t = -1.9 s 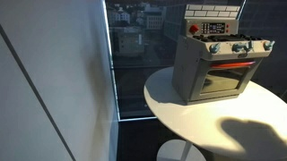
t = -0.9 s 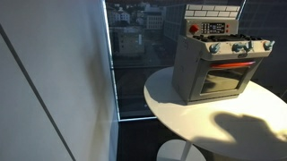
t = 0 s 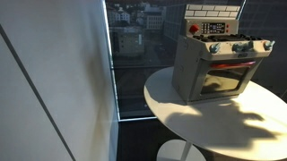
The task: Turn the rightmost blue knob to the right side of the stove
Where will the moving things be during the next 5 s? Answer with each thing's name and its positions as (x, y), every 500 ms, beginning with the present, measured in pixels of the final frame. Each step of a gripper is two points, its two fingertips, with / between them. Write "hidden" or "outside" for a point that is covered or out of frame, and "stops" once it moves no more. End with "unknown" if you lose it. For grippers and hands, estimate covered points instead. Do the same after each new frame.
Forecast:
black robot gripper: outside outside outside outside (277, 30)/(285, 40) (273, 31)/(285, 41) (267, 34)/(285, 43) (264, 36)/(282, 45) (262, 37)/(279, 46) (262, 39)/(276, 46) (264, 42)/(274, 45)

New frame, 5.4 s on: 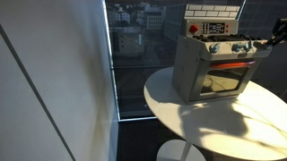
black robot gripper: (265, 45)/(272, 45) (266, 45)/(271, 44) (266, 45)/(271, 44) (266, 46)/(271, 44) (266, 46)/(271, 44) (266, 47)/(271, 43) (276, 43)/(273, 37) (283, 41)/(274, 33) outside outside outside

